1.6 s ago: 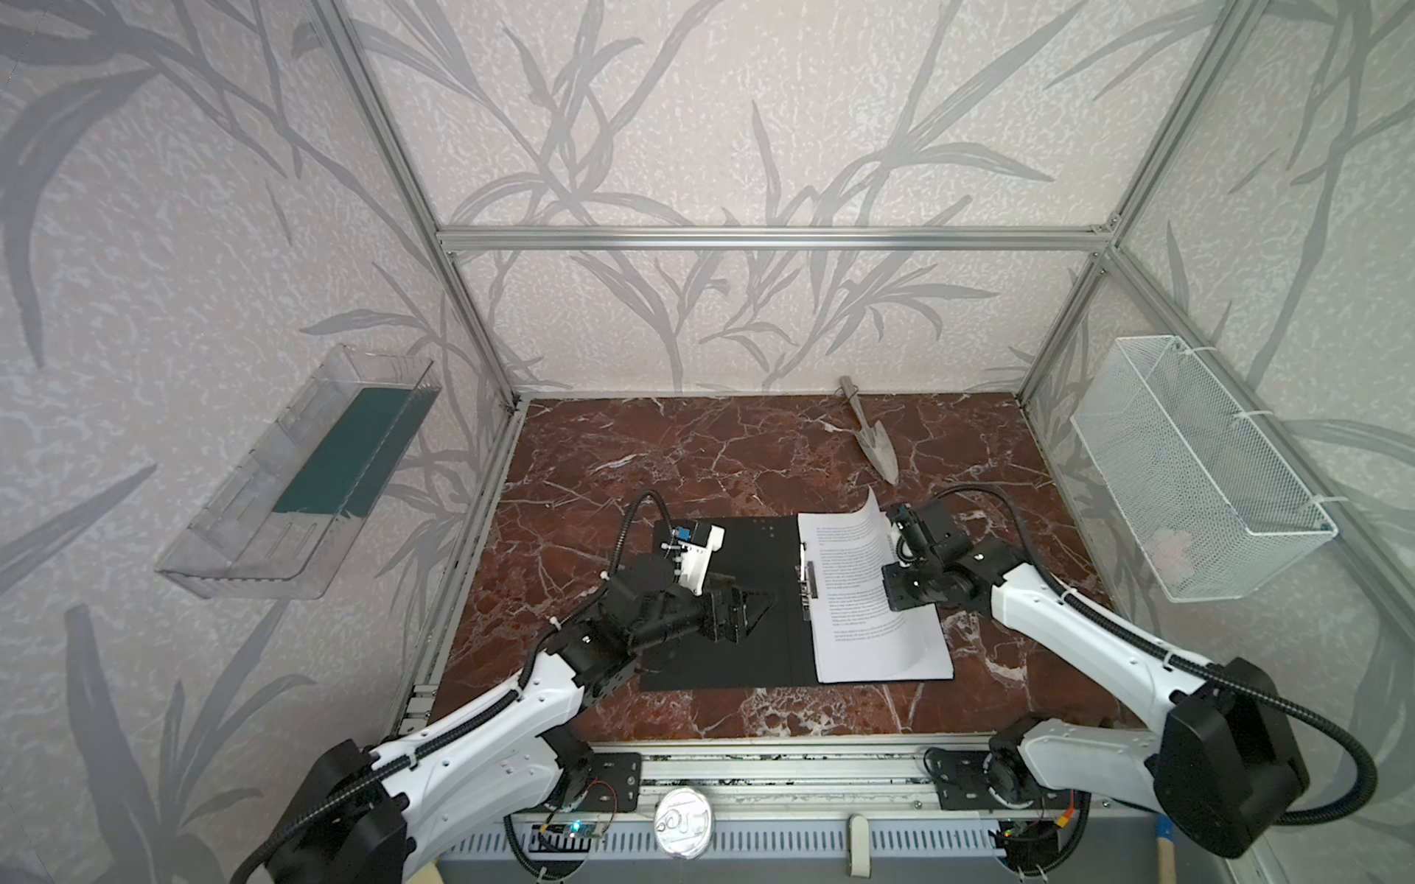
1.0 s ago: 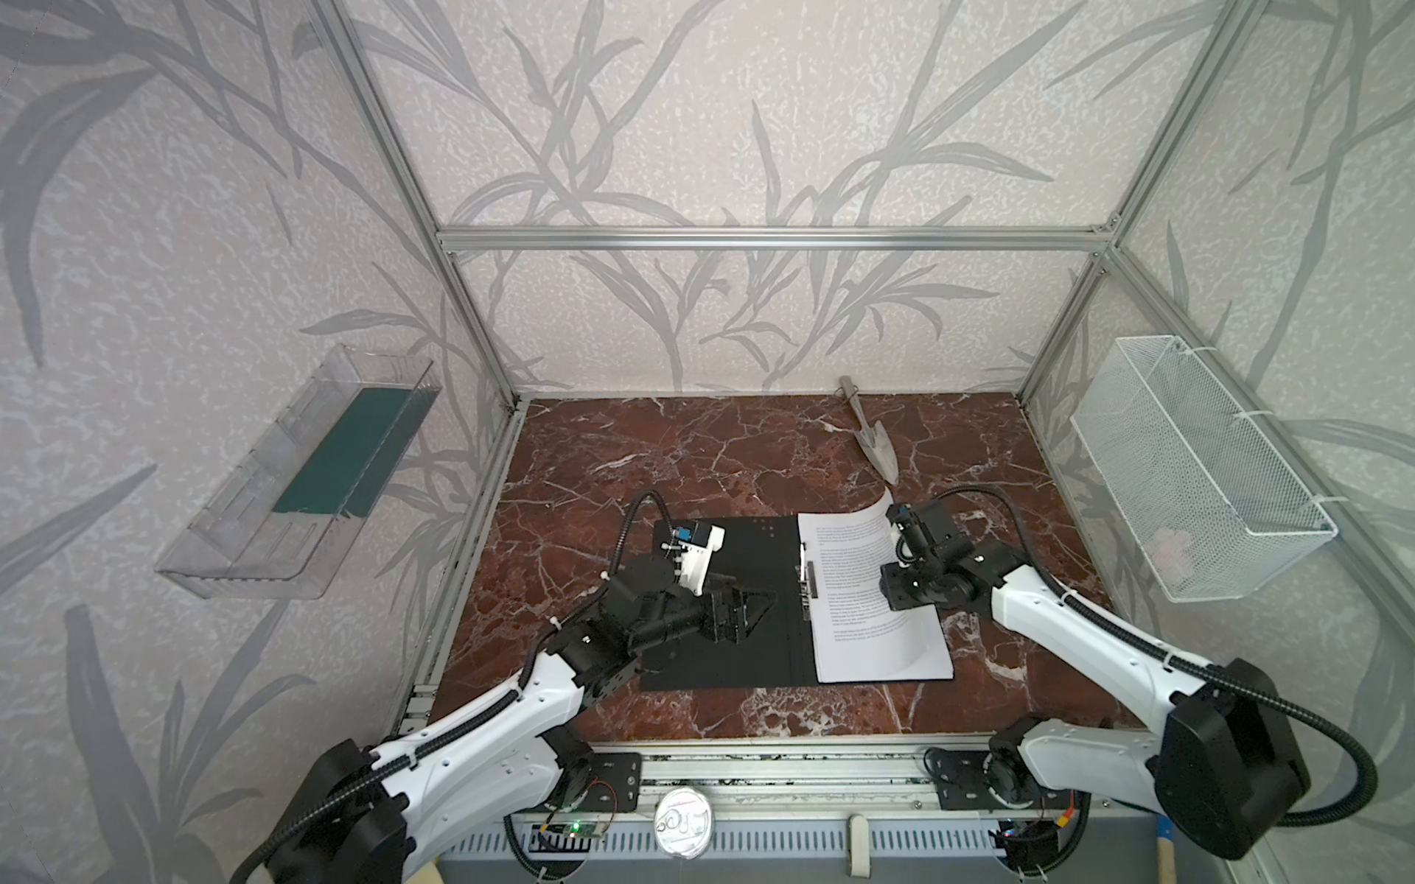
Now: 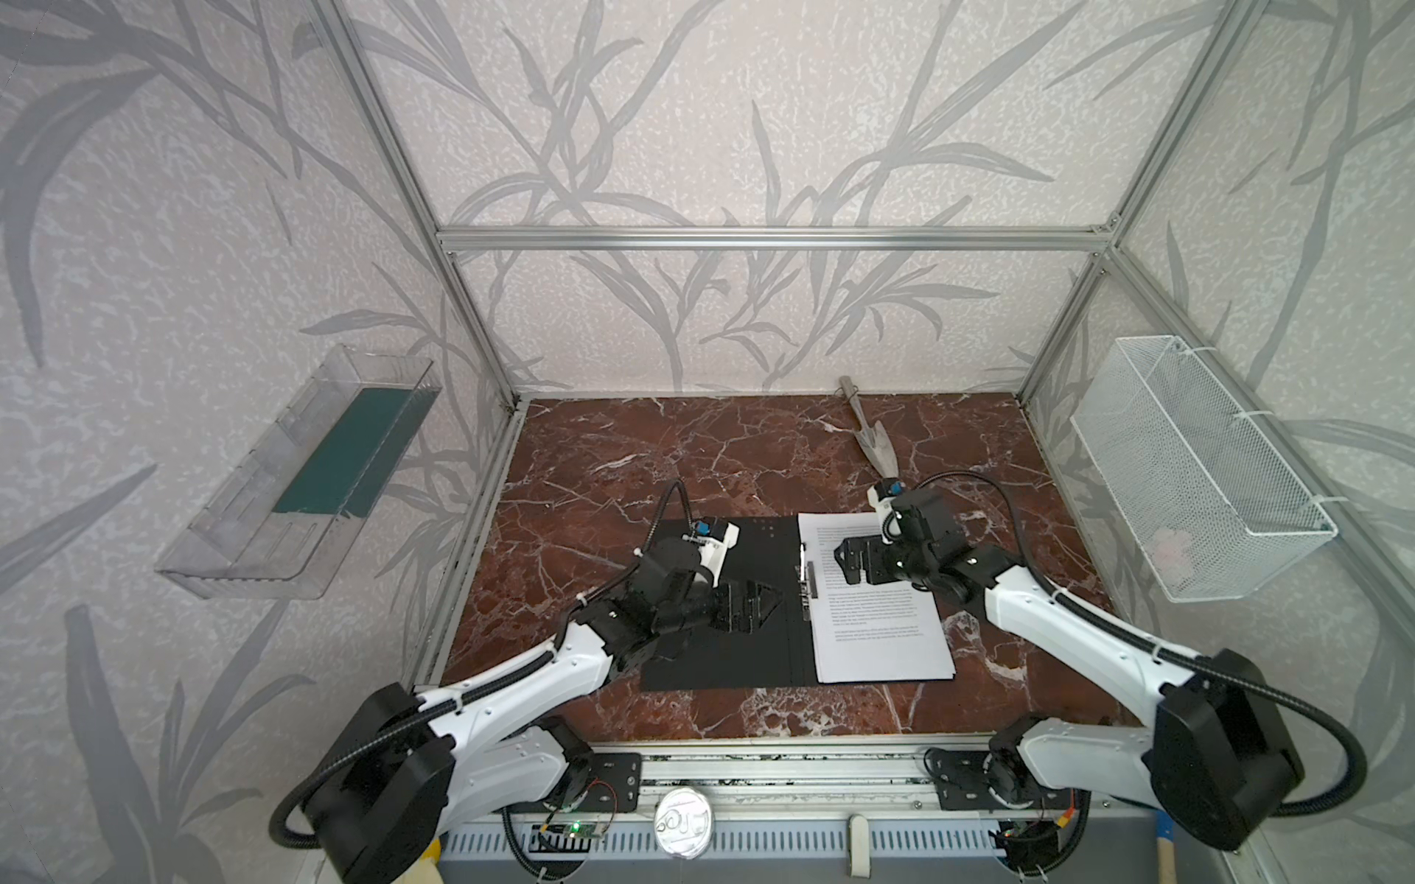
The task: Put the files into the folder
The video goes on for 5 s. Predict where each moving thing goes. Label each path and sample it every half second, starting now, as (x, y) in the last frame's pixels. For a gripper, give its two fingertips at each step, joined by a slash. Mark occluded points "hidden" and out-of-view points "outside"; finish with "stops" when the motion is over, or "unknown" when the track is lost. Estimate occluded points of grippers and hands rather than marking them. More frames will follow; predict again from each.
left gripper: (761, 623)/(776, 592) (758, 633)/(768, 602) (755, 643)/(760, 612) (753, 646)/(757, 616) stops
right gripper: (847, 579)/(836, 550) (822, 570)/(814, 542) (797, 561)/(792, 534) (807, 561)/(800, 533) (826, 563)/(817, 533) (845, 566)/(834, 533) (814, 577)/(807, 557) (807, 575)/(803, 561) stops

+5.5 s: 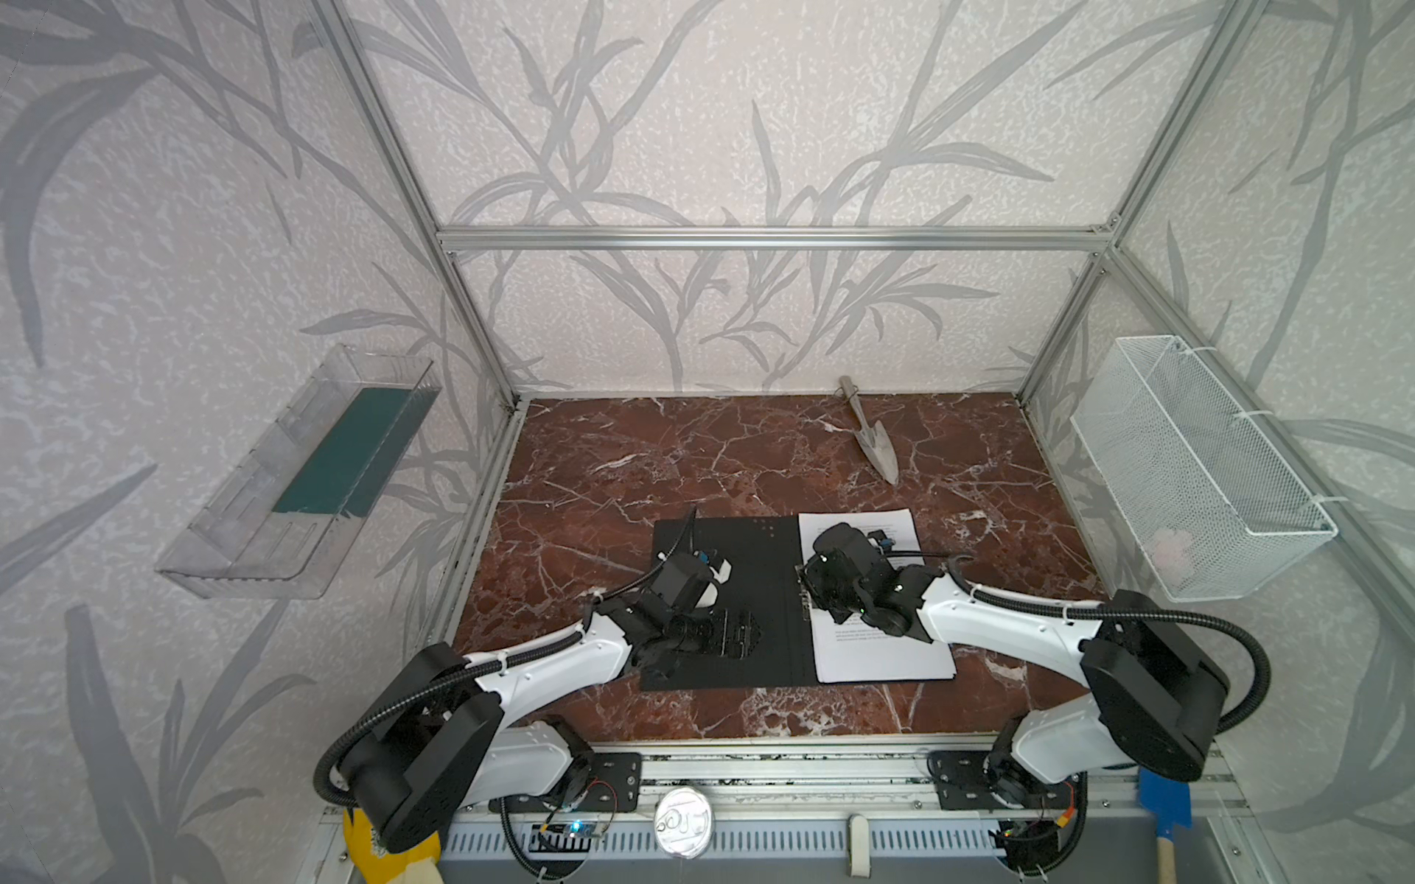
left gripper: (745, 652)/(752, 623) (745, 652)/(752, 623) (745, 652)/(752, 623) (746, 641)/(752, 609) (747, 634)/(751, 600) stops

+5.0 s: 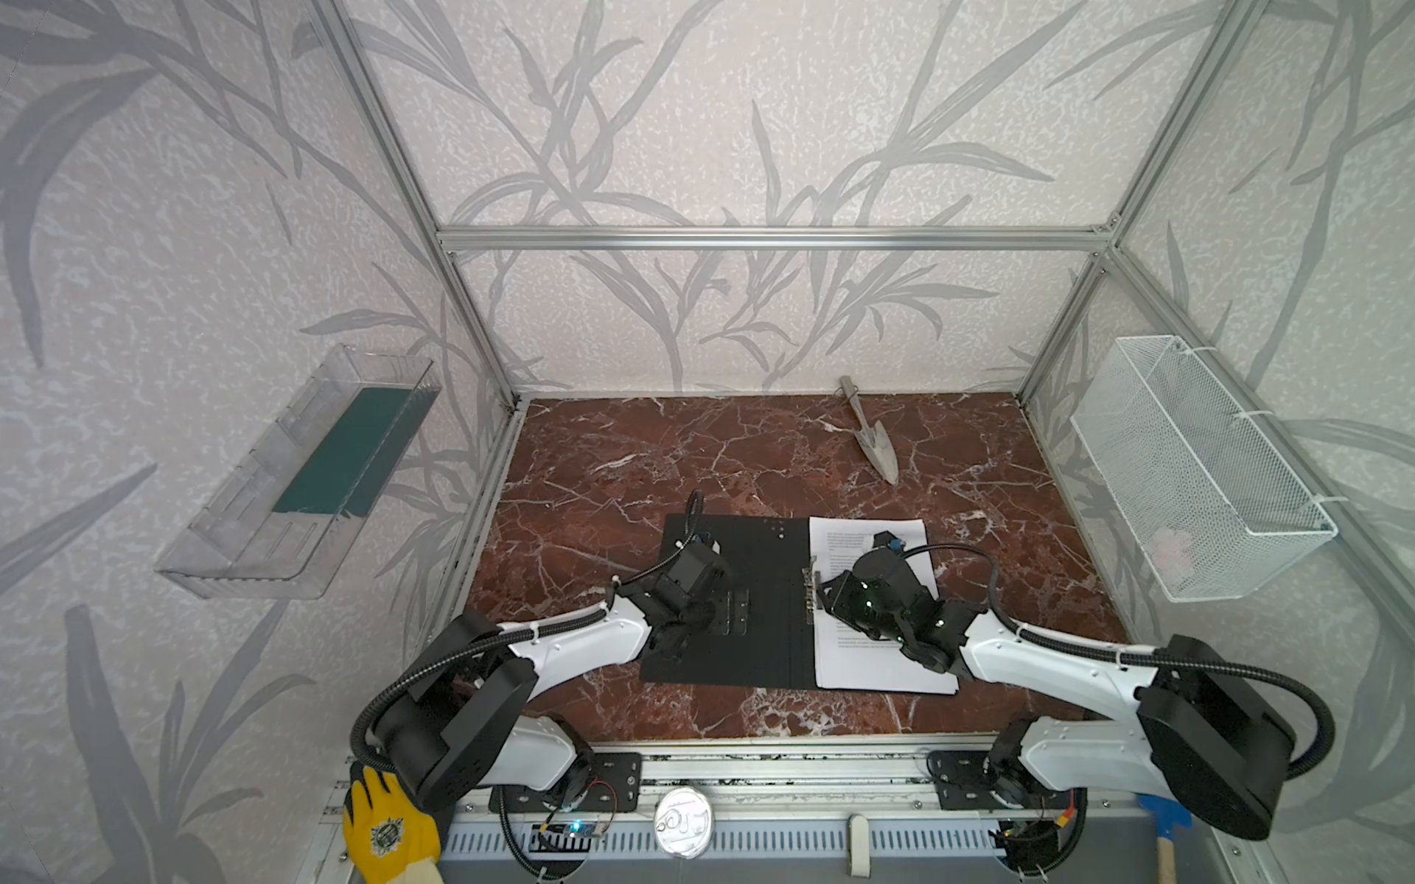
right gripper: (820, 597)/(816, 586) (823, 563)/(815, 541) (823, 548)/(814, 527) (813, 548)/(804, 525) (813, 558)/(807, 530) (819, 560)/(811, 531) (829, 577)/(817, 552) (822, 591)/(814, 572) stops

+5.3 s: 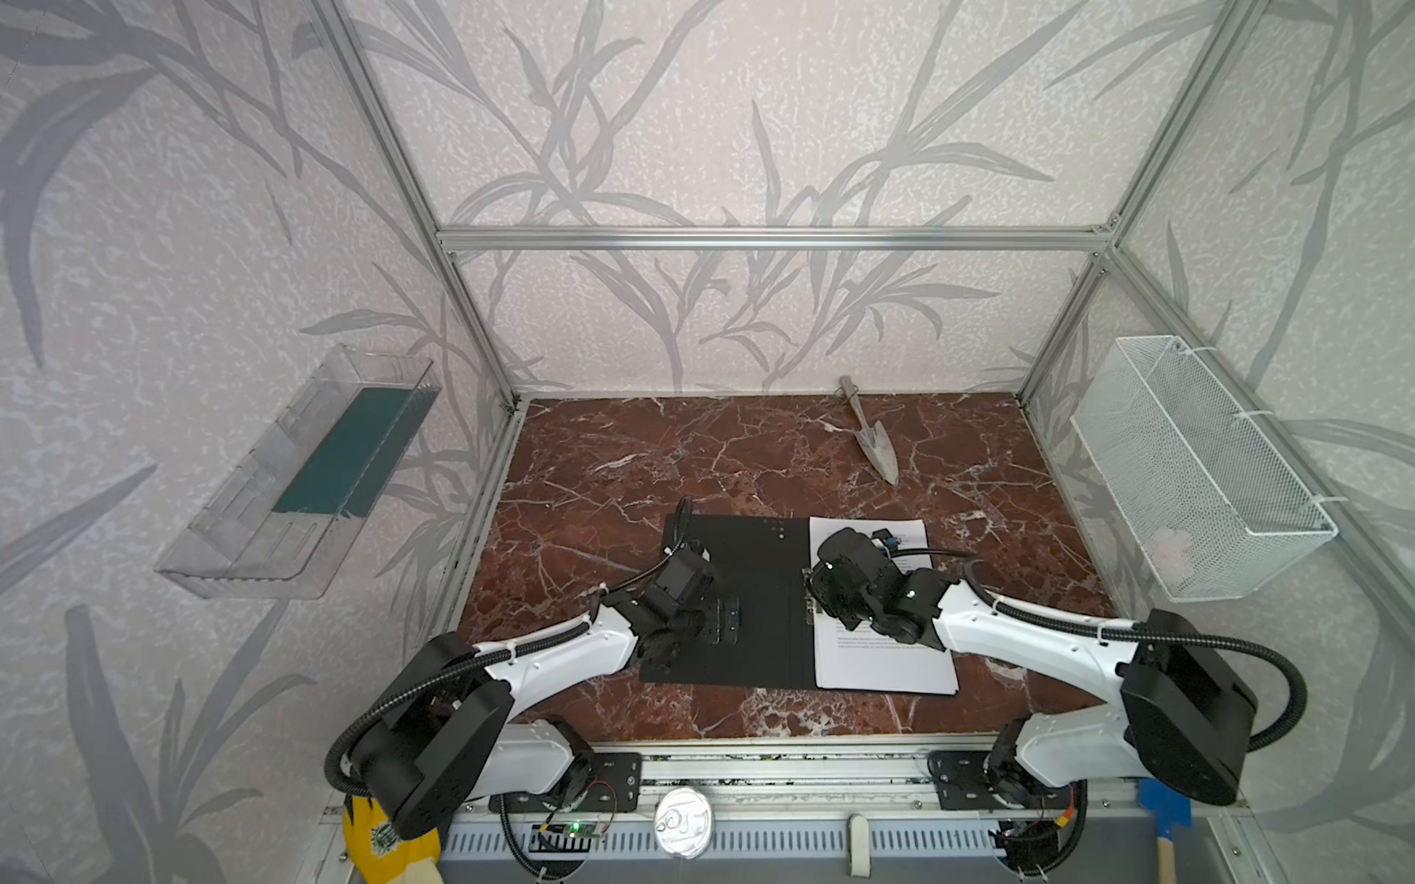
left gripper: (734, 641)/(738, 603) (734, 641)/(738, 603) (734, 641)/(738, 603) (734, 639)/(738, 602) (735, 635)/(739, 600) (738, 631)/(740, 596) (738, 628)/(741, 593) (738, 631)/(741, 596) (704, 613)/(701, 578) (674, 604)/(666, 572) (684, 594)/(676, 565)
right gripper: (811, 588)/(807, 575) (811, 586)/(806, 573) (812, 589)/(807, 576) (820, 606)/(815, 593) (825, 619)/(818, 608) (819, 619)/(813, 608) (816, 617)/(810, 606) (817, 618)/(811, 607) (859, 591)/(852, 569) (902, 581)/(895, 555) (906, 579)/(901, 556)

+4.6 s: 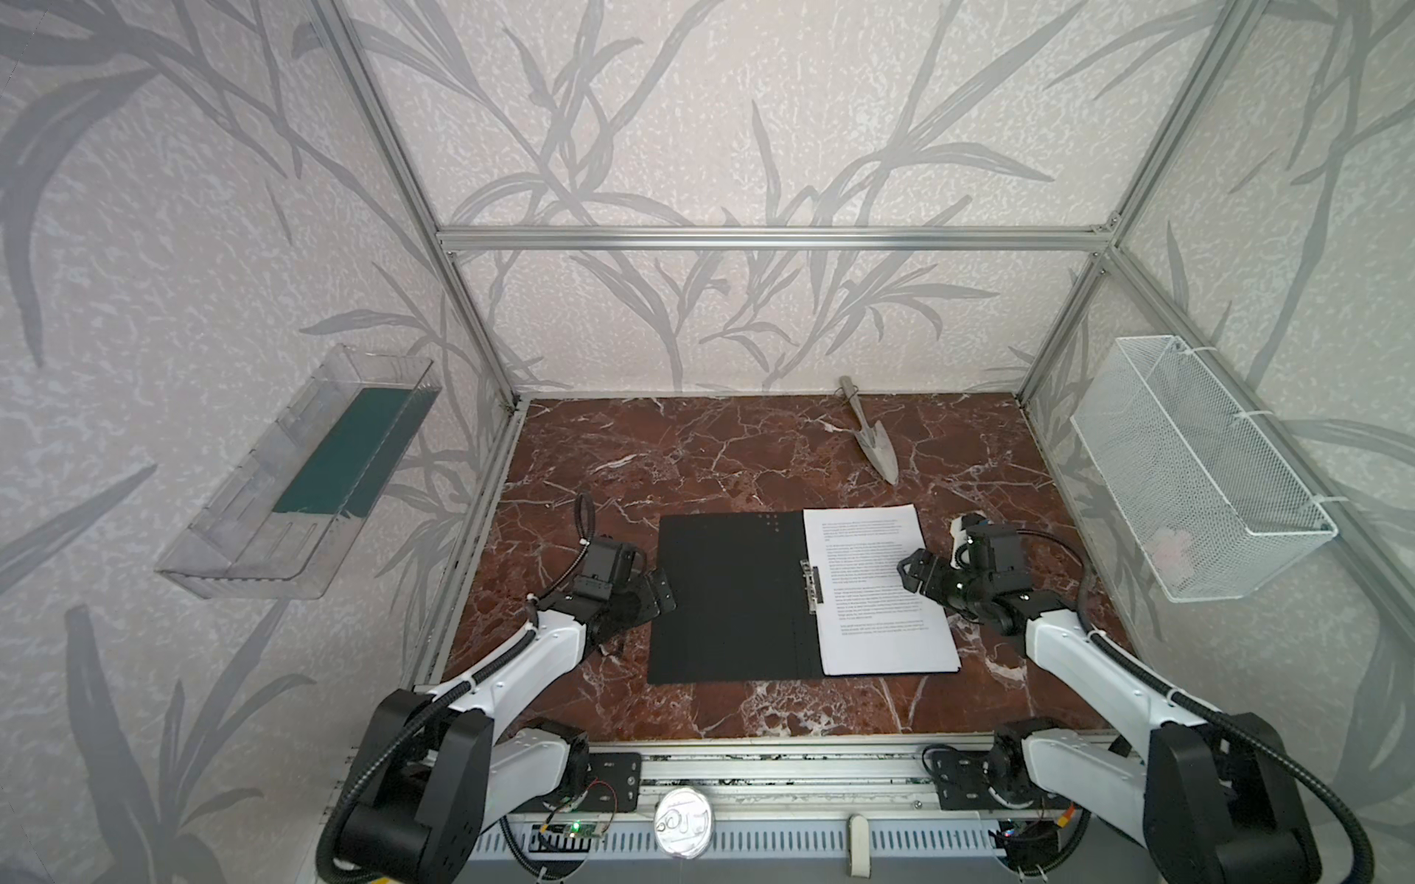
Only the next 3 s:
black clip folder: (800, 594) (800, 587) (806, 580) (822, 575) (802, 576) stops
left gripper: (672, 608)/(665, 577) (686, 590)/(678, 563) (696, 573)/(686, 546) (769, 533)/(749, 513) (861, 561)/(853, 541) (683, 551)/(673, 526) (613, 553)/(606, 528)
right gripper: (906, 588)/(900, 564) (906, 577)/(901, 554) (910, 570)/(907, 548) (895, 569)/(892, 547) (938, 533)/(941, 509) (944, 545)/(948, 517) (940, 554)/(943, 525)

